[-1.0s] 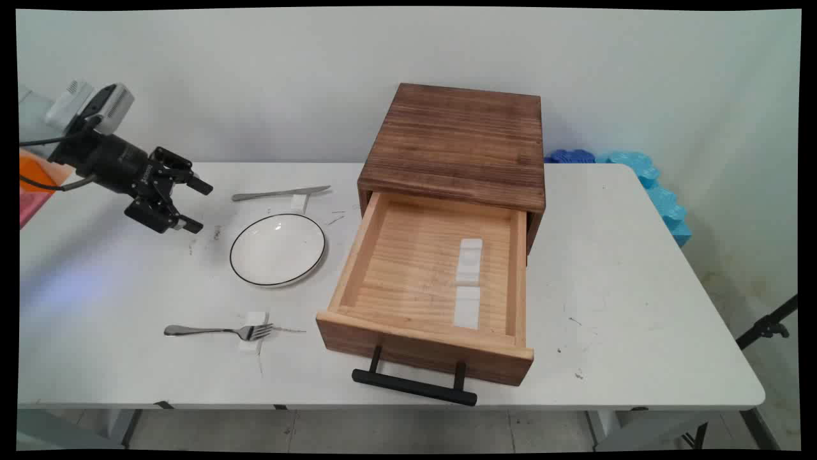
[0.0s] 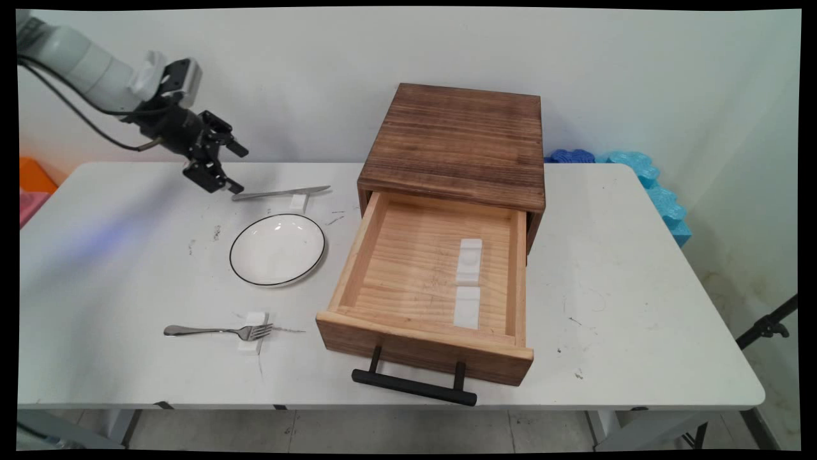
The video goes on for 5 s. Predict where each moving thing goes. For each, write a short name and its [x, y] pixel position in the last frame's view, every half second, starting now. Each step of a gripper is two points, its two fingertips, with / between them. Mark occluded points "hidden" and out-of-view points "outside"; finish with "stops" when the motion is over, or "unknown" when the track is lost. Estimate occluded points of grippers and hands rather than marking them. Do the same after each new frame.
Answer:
silver table knife: [281, 193] [281, 193] [281, 193] [281, 193] [281, 193] [281, 193] [280, 195] [277, 193] [275, 187] [272, 181] [270, 175]
black robot gripper: [241, 190]/[246, 153] [250, 190]/[256, 155] [259, 191]/[265, 157] [269, 197]/[275, 165] [276, 200]/[281, 175] [281, 197]/[284, 187] [281, 199]/[284, 193] [279, 196]/[281, 190] [276, 190]/[278, 183] [274, 184]/[276, 177] [271, 178]/[274, 171]

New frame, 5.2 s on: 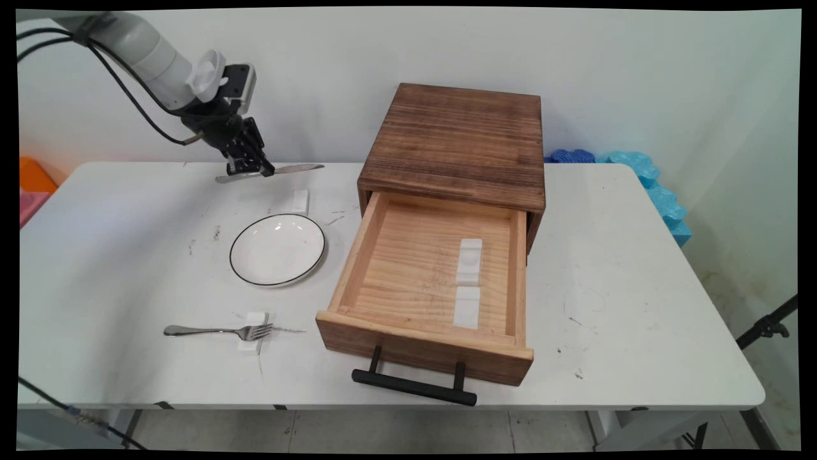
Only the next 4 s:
silver table knife: [269, 172] [286, 176] [303, 180] [347, 190] [394, 202] [427, 214] [446, 224] [450, 231] [453, 240]
black robot gripper: [271, 175]/[273, 169] [288, 180]/[292, 172] [306, 184]/[310, 176] [348, 194]/[352, 186] [392, 206]/[396, 198] [428, 218]/[431, 211] [449, 228]/[451, 221] [452, 235]/[454, 228] [453, 244]/[456, 238]

